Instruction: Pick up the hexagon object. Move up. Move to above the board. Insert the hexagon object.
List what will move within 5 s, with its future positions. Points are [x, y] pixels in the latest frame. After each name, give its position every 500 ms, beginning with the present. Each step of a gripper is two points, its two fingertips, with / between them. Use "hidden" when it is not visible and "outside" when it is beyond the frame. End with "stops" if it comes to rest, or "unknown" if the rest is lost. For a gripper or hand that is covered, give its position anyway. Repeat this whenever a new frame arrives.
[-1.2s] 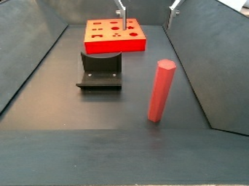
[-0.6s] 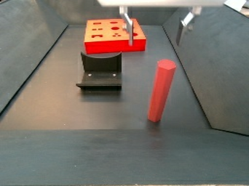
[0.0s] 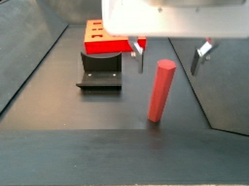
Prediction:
red hexagonal peg: [161, 90] [161, 90] [161, 90] [163, 90] [164, 88] [165, 82] [168, 69] [154, 42] [145, 29] [139, 19] [139, 8]
gripper: [144, 71]/[189, 73] [144, 81]/[188, 83] [144, 82]/[187, 82] [156, 83]/[175, 83] [157, 82]/[176, 82] [155, 79]/[174, 79] [159, 59]/[180, 59] [141, 26]/[165, 26] [128, 14]/[151, 14] outside outside

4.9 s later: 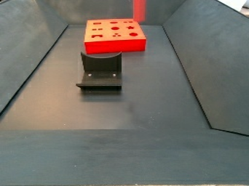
red hexagonal peg: [139, 10] [140, 2] hidden [146, 2] [146, 11] [139, 14] [134, 17] [135, 17] [134, 17] [134, 19] [136, 22]
gripper: outside outside outside outside outside [131, 0]/[142, 0] [128, 3]/[139, 3] [132, 3]/[142, 3] [130, 3]/[139, 3] [131, 4]/[141, 4] [133, 12]/[143, 12]

